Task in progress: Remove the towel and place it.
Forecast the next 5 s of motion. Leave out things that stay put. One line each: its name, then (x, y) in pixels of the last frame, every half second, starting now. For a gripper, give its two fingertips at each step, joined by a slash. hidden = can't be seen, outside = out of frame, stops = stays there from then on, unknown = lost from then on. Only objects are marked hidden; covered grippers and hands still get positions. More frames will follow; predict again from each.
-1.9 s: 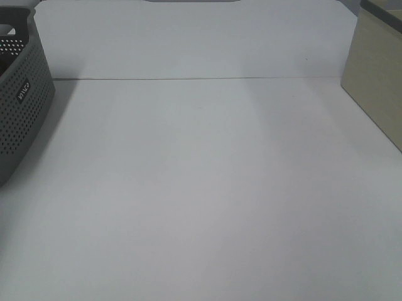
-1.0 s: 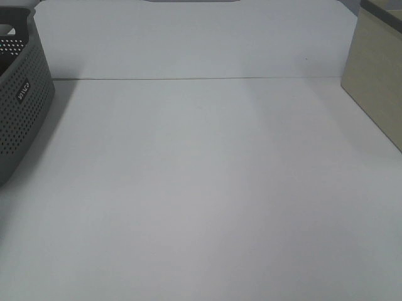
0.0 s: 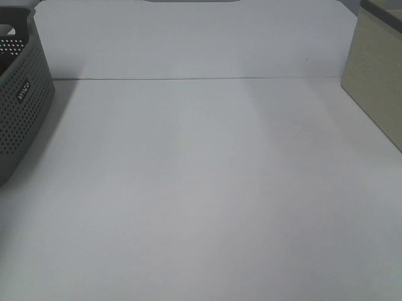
brown towel: hidden hidden hidden (68, 43) (76, 46) (88, 50) (100, 54) (109, 56) (123, 50) (154, 49) (212, 66)
right gripper: outside outside outside (325, 102)/(361, 65) (278, 96)/(308, 58) (207, 88)/(230, 48) (157, 81)/(172, 45) (166, 78)/(169, 62) outside outside outside

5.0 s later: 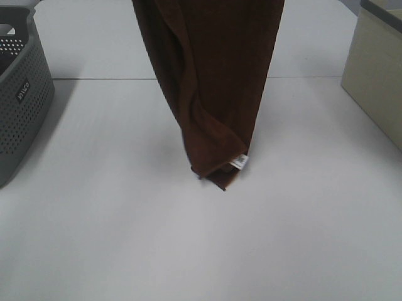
brown towel: (212, 66) (198, 60) (183, 54) (173, 50) (189, 46) (201, 43) (202, 46) (187, 48) (162, 64) (165, 105) (184, 161)

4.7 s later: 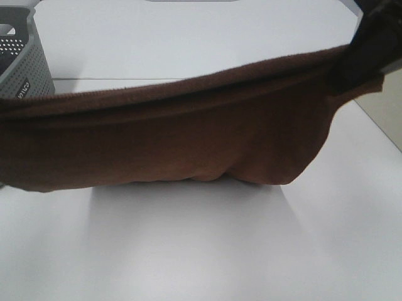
brown towel: (176, 130) (191, 187) (193, 201) (195, 210) (196, 216) stops
left gripper: outside outside outside outside outside outside outside (75, 234)/(131, 259) (54, 167)/(106, 177) (64, 125)/(109, 125) (87, 124)/(127, 123)
right gripper: (330, 87)/(335, 89) (361, 195)/(366, 198) outside outside outside outside outside (304, 186)/(356, 184) (302, 134)/(348, 135) (283, 104)/(321, 108) (266, 116)/(299, 120)

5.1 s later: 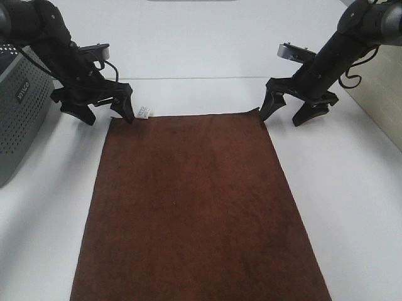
brown towel: (196, 216) (196, 216) (196, 216) (196, 216) (196, 216) (193, 205) (189, 195) (188, 190) (187, 188) (187, 193) (186, 196)
left gripper: (92, 124)/(131, 122) (94, 129)/(132, 126) (109, 128)/(139, 124) (122, 130)/(135, 126) (127, 131)/(130, 129) (128, 100)/(131, 98) (129, 69)/(132, 67) (131, 56)/(135, 55) (134, 53)/(137, 51) (135, 64)/(139, 62) (134, 68)/(139, 65)
right gripper: (263, 120)/(296, 125) (254, 114)/(287, 119) (239, 116)/(271, 118) (241, 119)/(257, 120) (247, 122)/(250, 122) (247, 96)/(250, 96) (247, 70)/(251, 71) (247, 59)/(250, 60) (246, 56)/(249, 57) (244, 66)/(248, 67) (242, 71)/(246, 72)

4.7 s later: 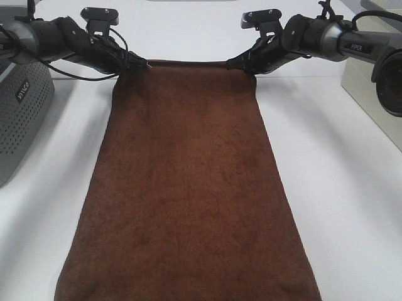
left gripper: (136, 68)/(139, 66) (134, 68)/(139, 65) (132, 68)/(140, 64) (130, 70)/(141, 62) (130, 69)/(142, 58) (123, 42)/(133, 39) (65, 16)/(72, 20) (17, 8)/(21, 10) outside outside outside
right gripper: (244, 70)/(247, 71) (241, 71)/(245, 73) (238, 73)/(244, 76) (235, 76)/(243, 79) (234, 80)/(244, 83) (252, 63)/(276, 60) outside outside outside outside outside

